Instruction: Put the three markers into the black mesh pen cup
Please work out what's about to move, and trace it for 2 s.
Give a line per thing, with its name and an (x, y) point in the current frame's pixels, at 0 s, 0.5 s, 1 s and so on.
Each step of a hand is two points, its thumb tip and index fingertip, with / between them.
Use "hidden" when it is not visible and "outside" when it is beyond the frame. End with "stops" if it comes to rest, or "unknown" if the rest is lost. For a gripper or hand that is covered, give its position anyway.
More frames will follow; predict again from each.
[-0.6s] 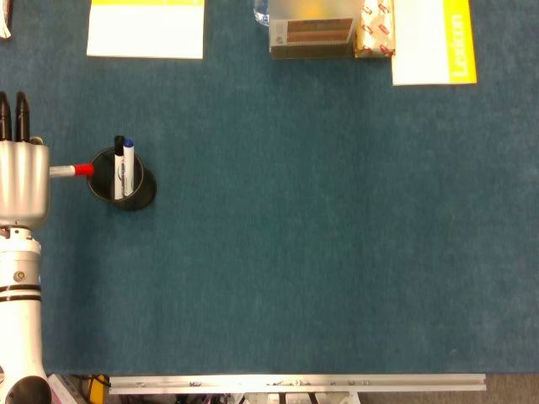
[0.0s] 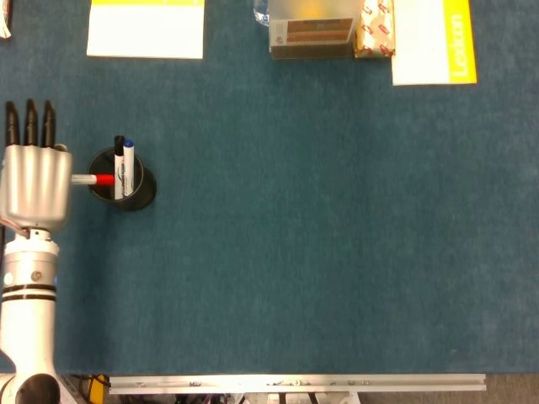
red-capped whiteboard marker: (67, 179) (98, 172) (103, 172) stops
five-fingered robot hand: (54, 182)/(61, 151) (93, 169)/(103, 121) (80, 179)/(86, 130) (53, 194)/(56, 148) (26, 209)/(25, 166)

